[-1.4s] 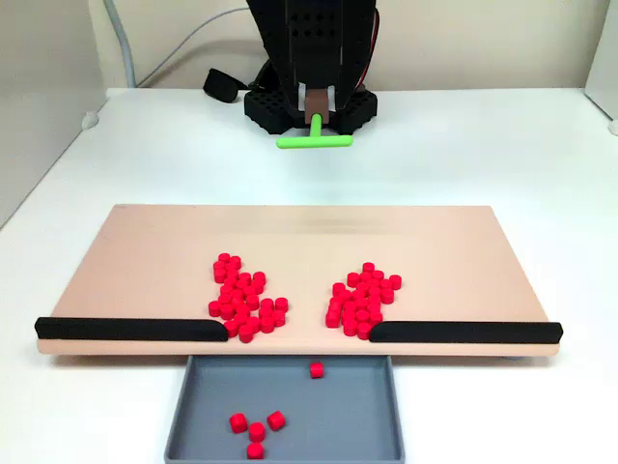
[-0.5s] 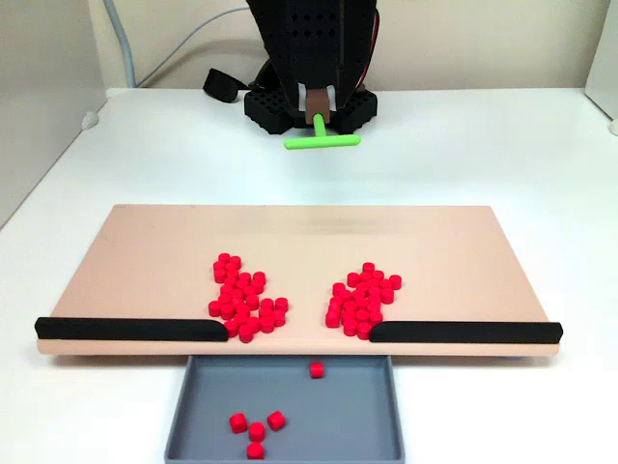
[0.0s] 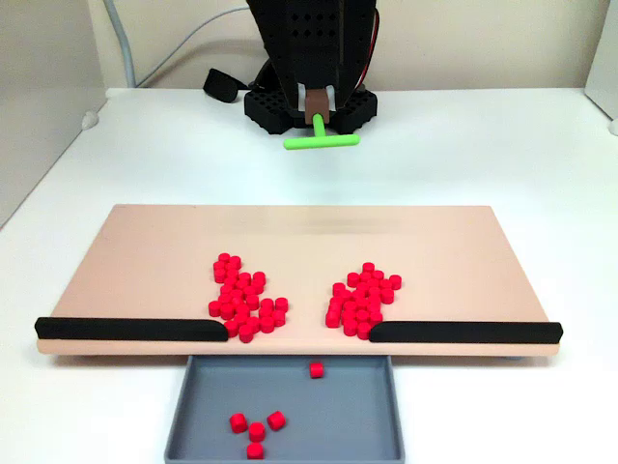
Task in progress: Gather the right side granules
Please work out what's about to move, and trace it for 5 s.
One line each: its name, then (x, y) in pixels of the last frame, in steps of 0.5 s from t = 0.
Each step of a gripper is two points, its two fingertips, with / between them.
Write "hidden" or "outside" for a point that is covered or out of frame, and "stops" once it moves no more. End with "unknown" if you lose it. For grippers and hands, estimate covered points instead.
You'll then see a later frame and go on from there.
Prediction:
green T-shaped scraper with brown block handle: (319, 124) (317, 125) (315, 127) (309, 128) (281, 137) (227, 149) (190, 164) (153, 180) (135, 194) (146, 209) (156, 227)
gripper: (303, 104)/(317, 105) (300, 104)/(314, 104) (300, 104)/(314, 104) (300, 108)/(314, 108) (274, 117)/(289, 117) (193, 127)/(207, 125) (134, 139)/(148, 135) (109, 159)/(118, 153) (89, 191)/(100, 184) (103, 195)/(112, 189) (110, 229)/(120, 221)

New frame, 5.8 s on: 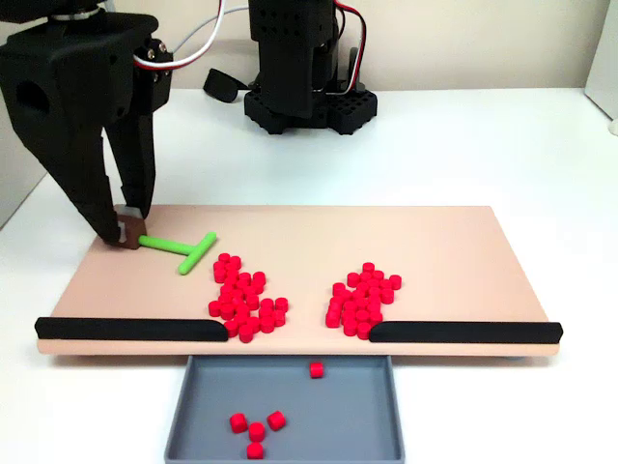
green T-shaped scraper with brown block handle: (162, 244) (158, 249) (170, 253) (183, 257) (195, 259) (209, 263) (220, 265) (234, 267) (239, 264) (237, 175) (279, 114)
pile of red granules: (244, 299) (244, 299) (245, 299) (246, 299) (250, 299) (254, 300) (259, 301) (265, 302) stops
gripper: (117, 239)/(126, 232) (113, 247)/(122, 239) (126, 255)/(135, 246) (138, 258)/(146, 249) (151, 261)/(159, 251) (165, 263)/(173, 255) (175, 265)/(183, 256) (189, 265)/(196, 257) (195, 266)/(203, 257) (164, 171)/(174, 166) (263, 89)/(278, 89)

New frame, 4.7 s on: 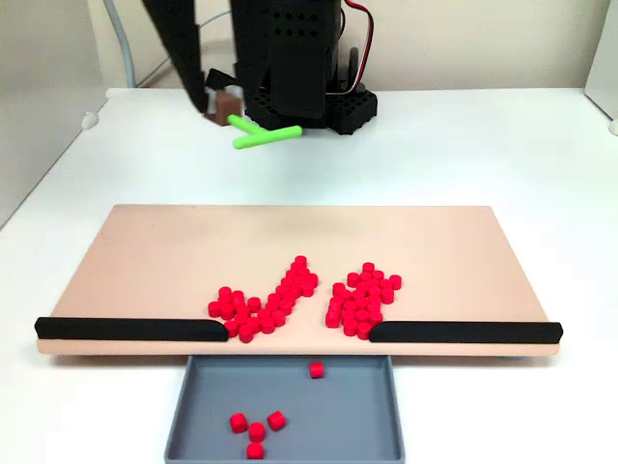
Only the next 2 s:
green T-shaped scraper with brown block handle: (247, 124) (307, 106) (304, 128) (294, 130) (292, 130)
gripper: (198, 115)/(211, 112) (288, 91)/(304, 91) (293, 107)/(308, 108) (282, 111)/(298, 111) (279, 111)/(295, 111)

